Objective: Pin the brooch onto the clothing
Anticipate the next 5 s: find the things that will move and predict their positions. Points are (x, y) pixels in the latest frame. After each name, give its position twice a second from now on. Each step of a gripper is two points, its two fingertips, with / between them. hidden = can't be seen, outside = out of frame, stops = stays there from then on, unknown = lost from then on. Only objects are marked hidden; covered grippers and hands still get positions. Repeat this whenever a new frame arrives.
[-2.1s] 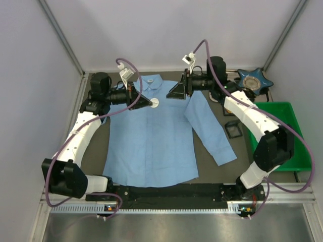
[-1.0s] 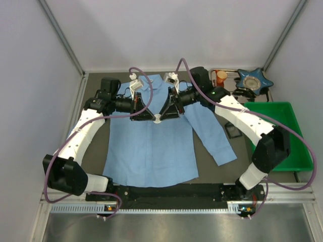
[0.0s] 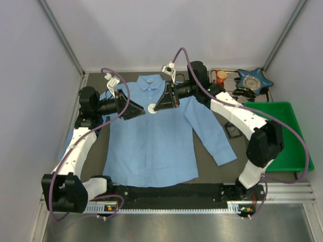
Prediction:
round white brooch: (152, 108) (151, 107) (150, 105) (139, 103) hidden hidden hidden (138, 112) hidden hidden hidden
robot's left gripper: (144, 108)/(145, 111) (147, 105)/(148, 108) (149, 106)/(150, 106) (141, 103)/(141, 103) (128, 110)/(128, 110) (134, 111)/(134, 111) (138, 112)/(138, 112) (139, 113)/(139, 113) (140, 113)/(140, 113) (137, 112)/(137, 112) (136, 112)/(136, 112)
robot's right gripper: (154, 109)/(154, 109) (152, 107)/(152, 107) (151, 106)/(151, 106) (156, 99)/(159, 95) (158, 99)/(161, 98) (141, 105)/(145, 105) (137, 109)/(141, 108) (139, 110)/(141, 109) stops

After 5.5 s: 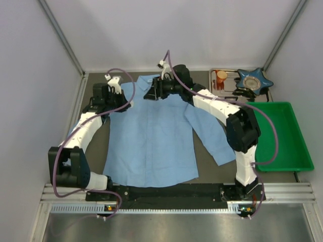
robot's left gripper: (130, 105)/(130, 105) (126, 101)/(126, 101) (122, 100)/(122, 100) (121, 98)/(121, 98) (148, 96)/(148, 96) (146, 95)/(146, 95) (142, 100)/(142, 100) (142, 99)/(142, 99) (143, 97)/(143, 97) (149, 100)/(149, 100) (156, 100)/(156, 100)
robot's right gripper: (144, 97)/(150, 95) (163, 103)/(169, 102) (163, 108)/(167, 108) (145, 116)/(149, 115) (171, 98)/(179, 98) (167, 104)/(175, 103) (166, 106)/(173, 104) (168, 100)/(175, 99) (172, 101)/(172, 101) (172, 101)/(172, 101) (169, 100)/(169, 100)

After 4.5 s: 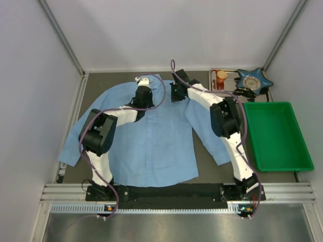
robot's left gripper: (150, 100)/(150, 100) (156, 100)/(156, 100) (161, 99)/(161, 99) (160, 99)/(160, 99) (147, 98)/(147, 98) (148, 100)/(148, 100) (155, 100)/(155, 100) (160, 100)/(160, 100) stops
robot's right gripper: (172, 101)/(172, 101) (169, 100)/(169, 100) (168, 98)/(168, 98) (167, 98)/(175, 99) (164, 96)/(171, 95) (169, 102)/(169, 102) (168, 99)/(168, 99) (165, 99)/(165, 99) stops

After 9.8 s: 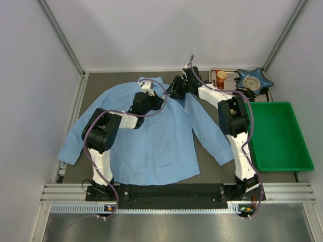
robot's right gripper: (165, 94)/(170, 97) (170, 94)/(170, 95) (173, 101)/(173, 101) (173, 103)/(173, 103) (173, 102)/(179, 101) (170, 97)/(178, 96) (168, 104)/(173, 102) (174, 101)/(174, 101) (168, 96)/(172, 96) (164, 98)/(167, 98) (164, 101)/(164, 101)

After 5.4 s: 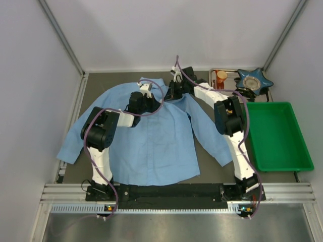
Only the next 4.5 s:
round white brooch: (161, 101) (160, 101) (160, 102) (161, 102) (161, 101) (162, 101) (164, 99) (166, 97) (168, 99) (168, 99)
robot's left gripper: (161, 104)/(161, 104) (160, 104)/(160, 104) (159, 103)/(159, 103) (160, 103)/(160, 103) (161, 102)/(161, 102) (161, 102)/(161, 102) (164, 100)/(164, 100) (165, 98)/(165, 98) (166, 101)/(166, 101) (168, 100)/(168, 100)
robot's right gripper: (163, 100)/(163, 100) (163, 100)/(163, 100) (164, 100)/(164, 100) (165, 100)/(165, 100) (165, 101)/(165, 101) (165, 101)/(165, 101) (168, 98)/(171, 98) (174, 97)/(178, 93) (171, 99)/(172, 94) (170, 99)/(170, 95)

